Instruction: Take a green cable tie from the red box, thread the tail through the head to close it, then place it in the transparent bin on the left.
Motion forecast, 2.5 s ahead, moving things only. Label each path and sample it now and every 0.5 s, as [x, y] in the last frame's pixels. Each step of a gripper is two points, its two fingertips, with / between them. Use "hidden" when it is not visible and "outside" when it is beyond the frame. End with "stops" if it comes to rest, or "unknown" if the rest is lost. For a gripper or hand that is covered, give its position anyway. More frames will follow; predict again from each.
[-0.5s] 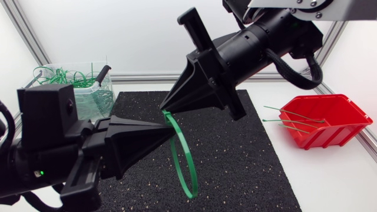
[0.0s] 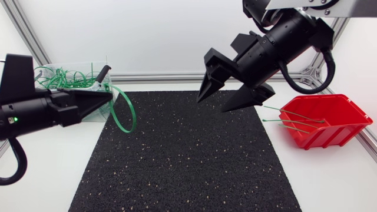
green cable tie: [121, 108] [58, 44] [69, 67] [75, 77] [79, 77] [82, 77]
robot's left gripper: [112, 97]/[112, 97] [46, 37]/[47, 37] [50, 43]/[61, 44] [40, 42]/[69, 45] [23, 73]/[59, 77] [21, 106]/[59, 108]
robot's right gripper: [193, 101]/[220, 112] [229, 86]/[256, 86] [246, 87]/[274, 84] [268, 72]/[298, 69] [310, 73]/[346, 72] [314, 102]/[352, 101]

